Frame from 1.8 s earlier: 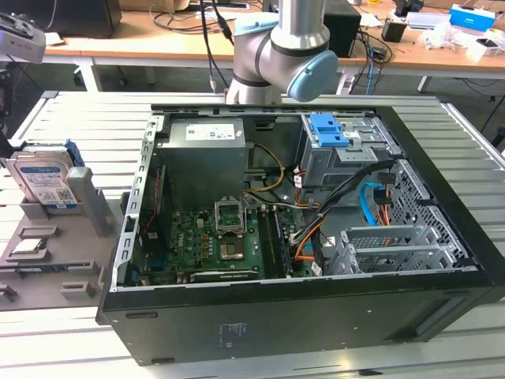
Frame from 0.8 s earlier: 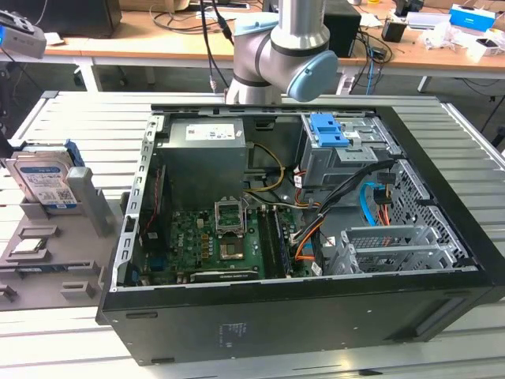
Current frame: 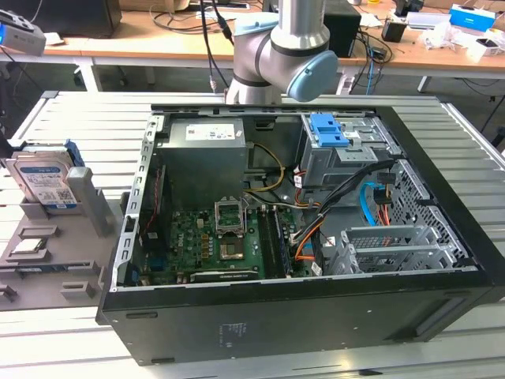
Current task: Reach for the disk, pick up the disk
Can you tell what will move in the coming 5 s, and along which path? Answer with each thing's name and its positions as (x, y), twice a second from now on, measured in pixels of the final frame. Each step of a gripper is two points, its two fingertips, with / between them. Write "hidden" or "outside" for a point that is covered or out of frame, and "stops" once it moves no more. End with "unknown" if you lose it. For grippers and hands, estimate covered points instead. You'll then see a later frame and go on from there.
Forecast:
black two-finger gripper: (6, 157)/(9, 152) (6, 157)/(9, 153) (6, 157)/(9, 153) (6, 157)/(9, 153) (7, 155)/(11, 150) (9, 152)/(13, 147) (10, 149)/(14, 144) (10, 148)/(14, 144) (8, 151)/(16, 141) (5, 154)/(19, 135) (5, 153)/(22, 130)

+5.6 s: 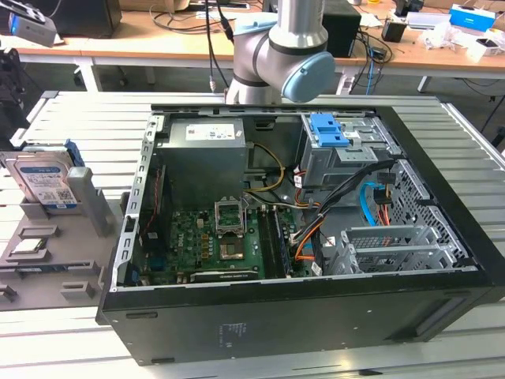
black two-finger gripper: (7, 151)/(24, 128) (8, 153)/(25, 130) (10, 156)/(26, 133) (13, 159)/(28, 137) (13, 159)/(28, 137) (12, 160)/(27, 138) (11, 161)/(26, 140) (13, 163)/(27, 141) (14, 165)/(28, 143) stops

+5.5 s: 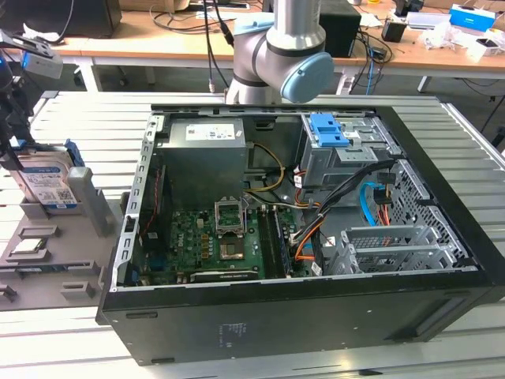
hard disk drive in blue caddy: (51, 180) (51, 180) (51, 180) (51, 180) (51, 180) (51, 180) (51, 180) (51, 180) (51, 180) (50, 177) (46, 170)
black two-finger gripper: (17, 170)/(30, 147) (18, 172)/(31, 149) (19, 174)/(33, 151) (21, 177)/(34, 153) (23, 177)/(33, 157) (25, 175)/(32, 161) (26, 174)/(32, 163) (26, 174)/(32, 163) (26, 174)/(32, 163) (24, 171)/(30, 160) (19, 163)/(25, 152)

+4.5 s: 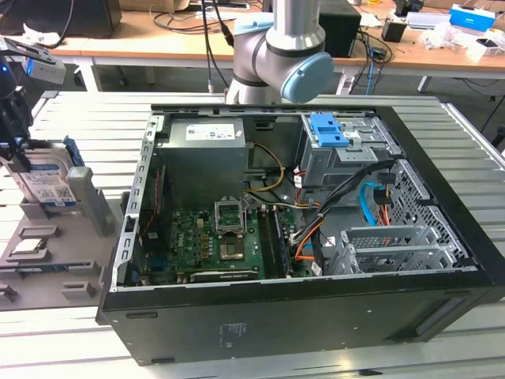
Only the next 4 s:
hard disk drive in blue caddy: (50, 177) (46, 170) (43, 164) (39, 158) (35, 151) (32, 145) (29, 139) (25, 132) (22, 126)
black two-finger gripper: (24, 171)/(30, 160) (19, 163)/(25, 152) (15, 157)/(21, 146) (11, 151)/(16, 140) (6, 144)/(12, 133) outside outside outside outside

